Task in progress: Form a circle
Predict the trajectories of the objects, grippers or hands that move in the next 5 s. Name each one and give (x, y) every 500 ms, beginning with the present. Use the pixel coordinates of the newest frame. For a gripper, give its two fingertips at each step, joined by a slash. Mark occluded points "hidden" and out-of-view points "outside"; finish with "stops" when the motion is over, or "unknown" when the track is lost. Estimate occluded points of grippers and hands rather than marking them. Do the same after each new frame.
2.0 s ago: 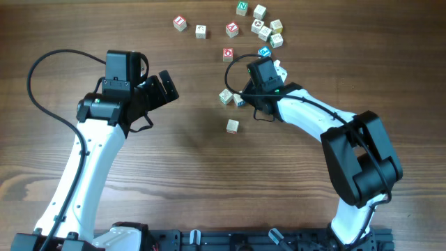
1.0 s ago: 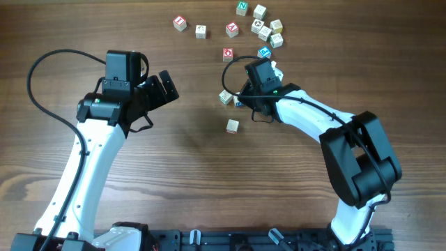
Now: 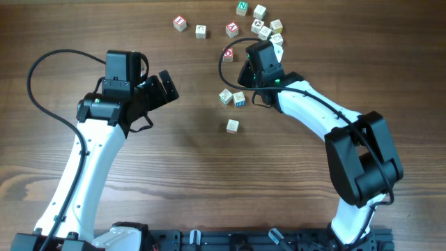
robot's right gripper: (249, 73)/(250, 73) (239, 76)/(239, 76) (237, 84)/(237, 84) (238, 89)/(238, 89) (238, 86)/(238, 86) (247, 92)/(248, 93) (247, 93)/(247, 93) (246, 93)/(246, 94) (266, 97)/(267, 97) (233, 136)/(240, 140) (221, 132)/(238, 141)

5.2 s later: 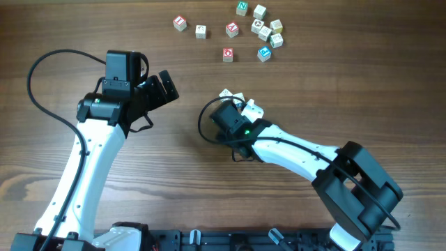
robot's right gripper: (224, 131)/(239, 139) (227, 127)/(234, 130) (221, 122)/(229, 124) (221, 119)/(228, 122) (218, 115)/(230, 120) (217, 114)/(230, 119) (219, 113)/(227, 115) (223, 112)/(230, 115) (223, 111)/(233, 114) (218, 104)/(236, 111) (241, 112)/(242, 112)

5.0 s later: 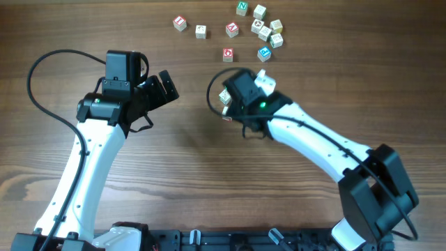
robot's right gripper: (241, 112)/(242, 112) (221, 127)/(221, 127) (225, 120)/(225, 121) (224, 118)/(224, 118) (225, 116)/(225, 117) (235, 119)/(235, 119) (238, 106)/(238, 106) (221, 114)/(221, 114) (219, 116)/(220, 116) (221, 114)/(221, 114) (227, 127)/(227, 127)

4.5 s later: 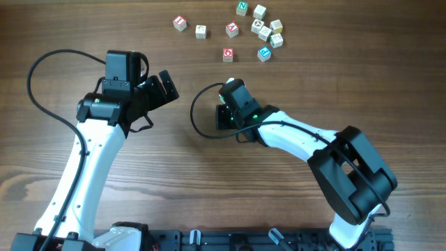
robot's right gripper: (221, 114)/(221, 114) (227, 127)/(227, 127) (239, 109)/(239, 109) (238, 108)/(238, 108) (236, 107)/(236, 107) (242, 112)/(242, 113) (261, 91)/(261, 91) (255, 89)/(256, 89) (252, 97)/(253, 97) (249, 100)/(249, 101) (248, 99)/(249, 99)

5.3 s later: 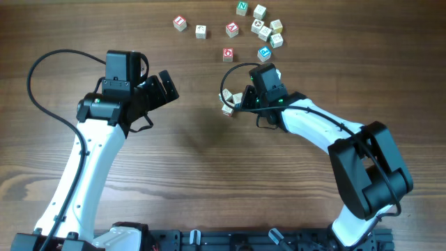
robot's right gripper: (248, 99)/(249, 99) (248, 99)/(249, 99) (248, 99)/(248, 99) (248, 99)/(248, 99) (247, 100)/(247, 100) (264, 96)/(264, 96) (228, 62)/(228, 62) (205, 70)/(205, 70) (209, 87)/(209, 87) (216, 89)/(216, 89) (217, 91)/(217, 91)

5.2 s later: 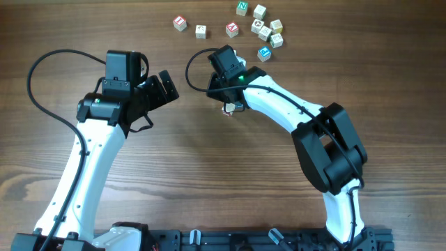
robot's right gripper: (217, 91)/(217, 91) (217, 92)/(218, 92) (214, 85)/(214, 85) (242, 97)/(242, 97) (241, 107)/(241, 107) (238, 110)/(238, 110) (237, 108)/(237, 109) stops

